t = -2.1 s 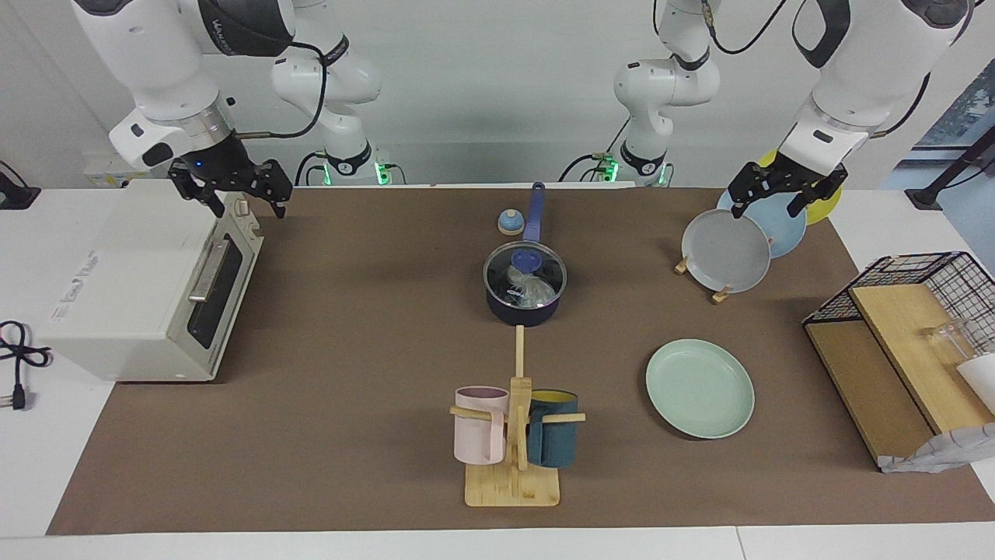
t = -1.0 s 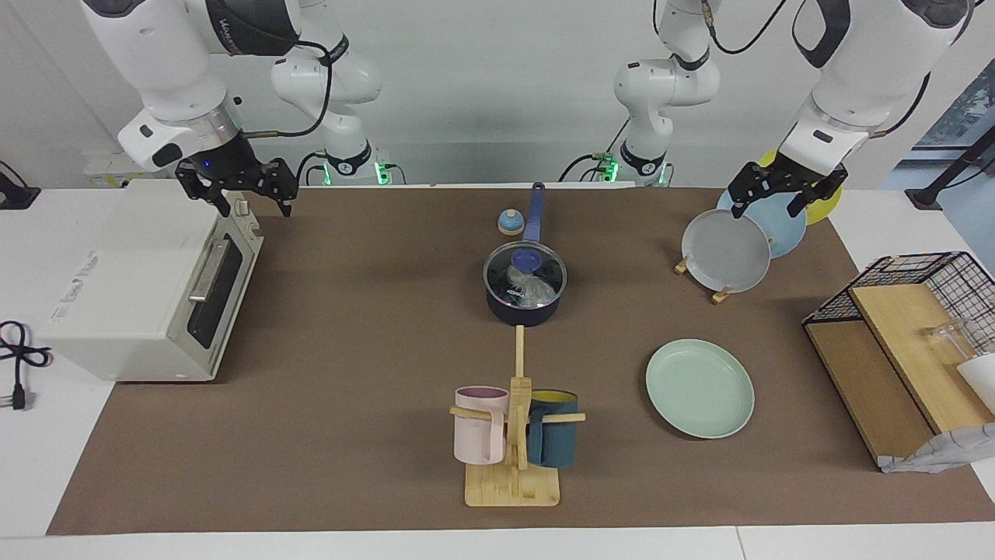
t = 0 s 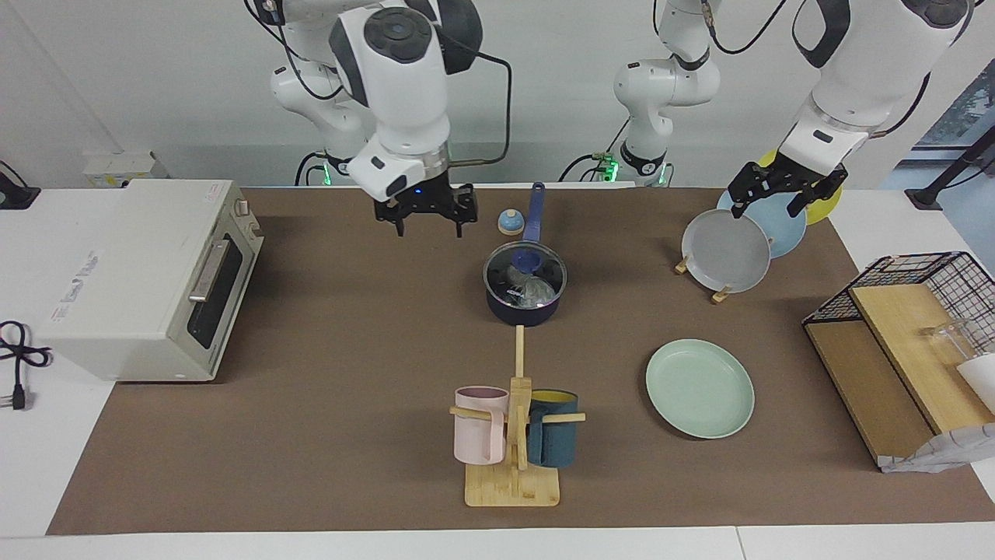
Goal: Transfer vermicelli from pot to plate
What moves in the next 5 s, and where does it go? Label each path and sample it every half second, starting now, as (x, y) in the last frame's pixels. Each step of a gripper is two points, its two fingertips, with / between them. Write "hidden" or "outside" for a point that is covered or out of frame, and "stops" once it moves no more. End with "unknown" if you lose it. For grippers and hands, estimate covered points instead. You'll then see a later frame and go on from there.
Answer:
glass lid with blue knob: (525, 275) (525, 275) (525, 275) (525, 275) (524, 275) (475, 288) (386, 327) (354, 342) stops
robot's left gripper: (740, 214)/(792, 212) (740, 214)/(792, 212) (740, 214)/(792, 212) (740, 214)/(792, 212) (740, 214)/(792, 212) (740, 214)/(792, 212) (733, 213)/(785, 212) (580, 233)/(628, 231) (518, 262)/(560, 262) (504, 272)/(545, 272) (497, 282)/(536, 282)
robot's right gripper: (404, 233)/(457, 234) (493, 247)/(541, 249) (508, 263)/(551, 266) (510, 263)/(546, 265) (512, 264)/(541, 265) (465, 271)/(498, 270) (365, 312)/(399, 306) (336, 333)/(367, 326) (335, 328)/(365, 321) (322, 326)/(367, 316) (266, 259)/(319, 252)

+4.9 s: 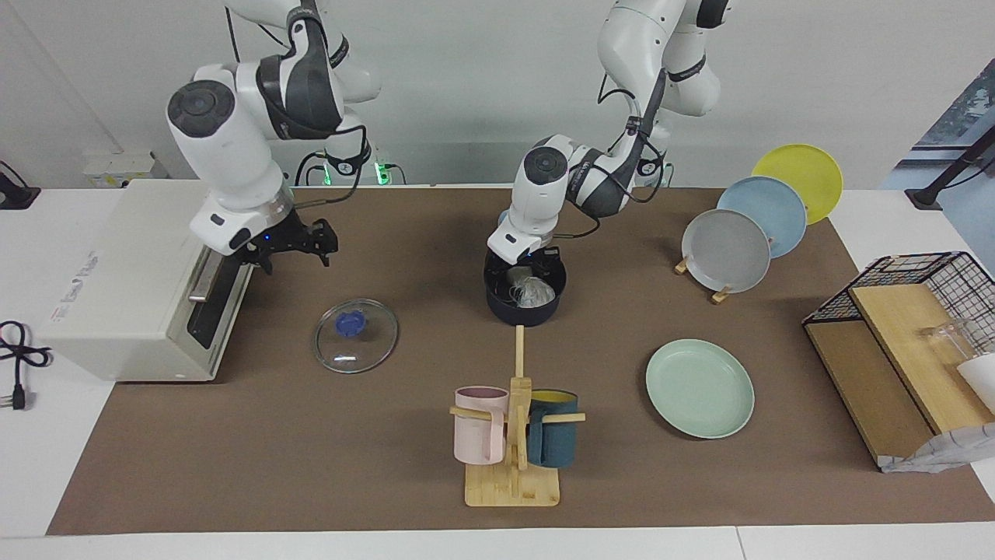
white vermicelli bundle: (529, 286) (526, 289) (556, 281) (638, 277) (716, 328) (718, 382) (714, 392) stops
robot's left gripper: (497, 281)/(536, 282) (509, 286)/(525, 286) (533, 266)/(541, 266) (648, 255)/(657, 254) (715, 320)/(724, 319) (715, 367)/(724, 366) (710, 385)/(718, 385) (706, 371)/(745, 370) (745, 261)/(796, 259) (732, 199)/(783, 196) (730, 197)/(782, 195)
robot's right gripper: (272, 269)/(324, 262) (238, 221)/(293, 217) (231, 223)/(285, 220) stops

